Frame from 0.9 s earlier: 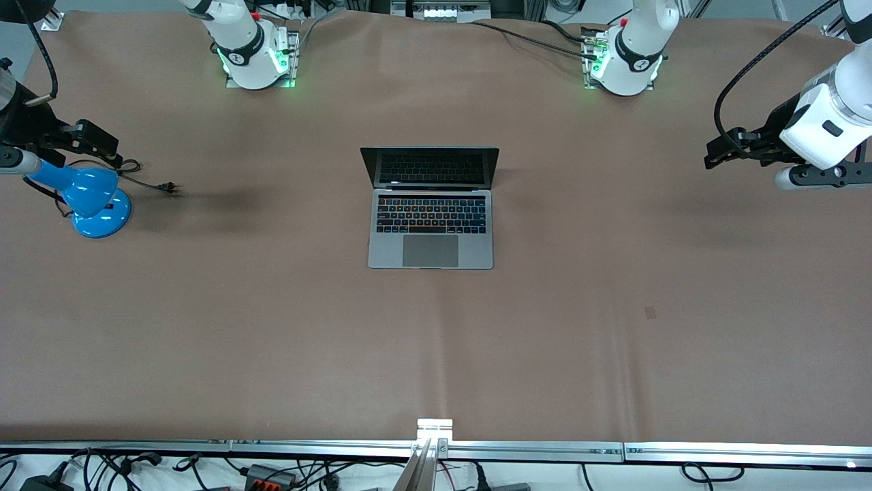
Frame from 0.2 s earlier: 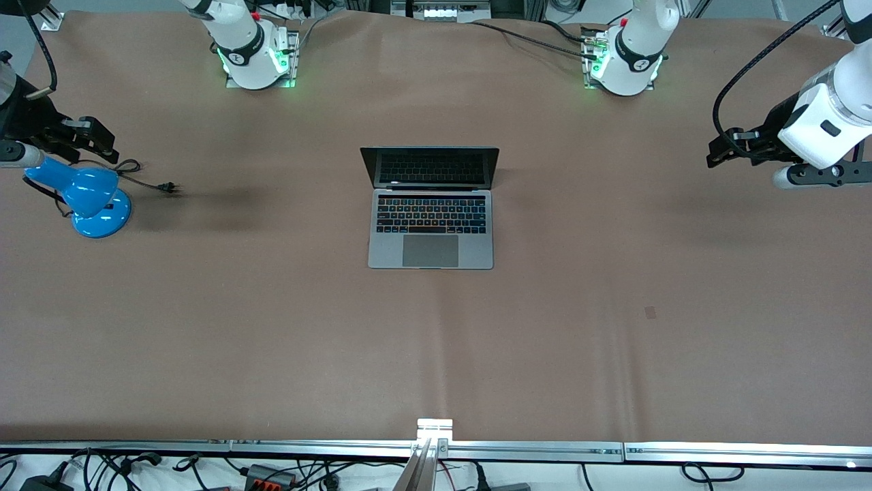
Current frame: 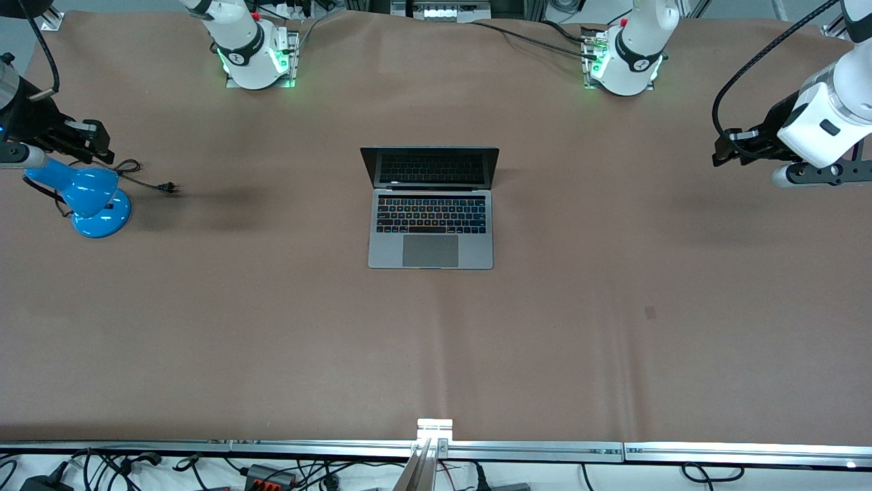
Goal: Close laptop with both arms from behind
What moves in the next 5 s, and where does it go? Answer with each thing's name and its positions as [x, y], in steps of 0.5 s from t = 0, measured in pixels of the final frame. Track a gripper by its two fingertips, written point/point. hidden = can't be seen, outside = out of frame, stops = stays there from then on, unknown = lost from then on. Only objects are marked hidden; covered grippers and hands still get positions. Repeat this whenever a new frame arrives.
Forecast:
silver laptop: [431, 209] [431, 209] [431, 209] [431, 209] [431, 209] [431, 214] [431, 221] stops
robot's left gripper: [714, 161]/[741, 160] [721, 155]/[721, 155] [650, 152]/[651, 152] [556, 126]/[556, 126] [508, 122]/[508, 122] [485, 146]/[486, 146] [477, 169]/[478, 169] [480, 194]/[481, 194] [483, 214]/[484, 214] [473, 226]/[474, 226] [474, 232]/[474, 232]
robot's right gripper: [90, 159]/[111, 160] [122, 163]/[123, 163] [217, 142]/[217, 142] [324, 118]/[324, 118] [368, 119]/[368, 119] [377, 143]/[377, 143] [380, 162]/[381, 162] [384, 192]/[385, 192] [390, 222]/[390, 222] [395, 240]/[395, 240] [387, 244]/[388, 244]

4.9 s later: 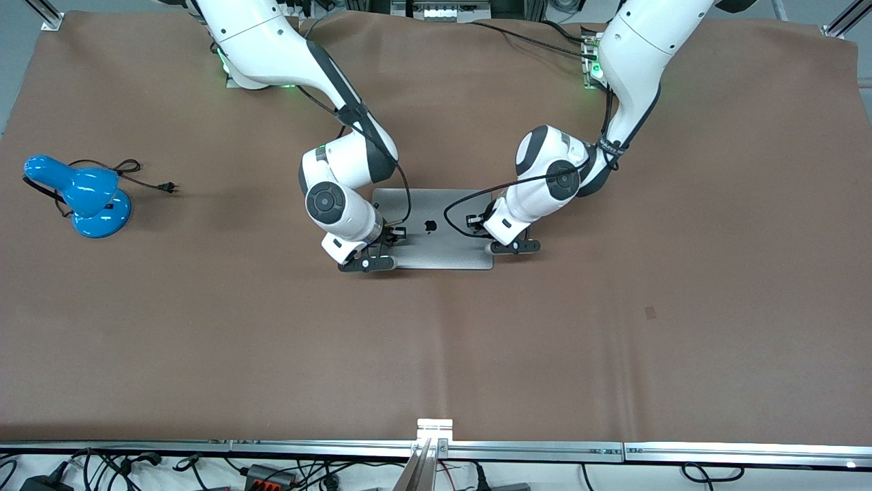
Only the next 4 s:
robot's left gripper: [474, 232]/[474, 232] [514, 228]/[514, 228] [583, 210]/[584, 210] [704, 175]/[717, 176] [705, 174]/[752, 174] [716, 167]/[771, 167] stops
robot's right gripper: [388, 243]/[389, 243] [371, 254]/[371, 254] [287, 248]/[288, 248] [209, 227]/[226, 226] [122, 240]/[174, 240] [38, 226]/[91, 229] [49, 203]/[103, 206] [58, 172]/[111, 175] [62, 164]/[114, 166]

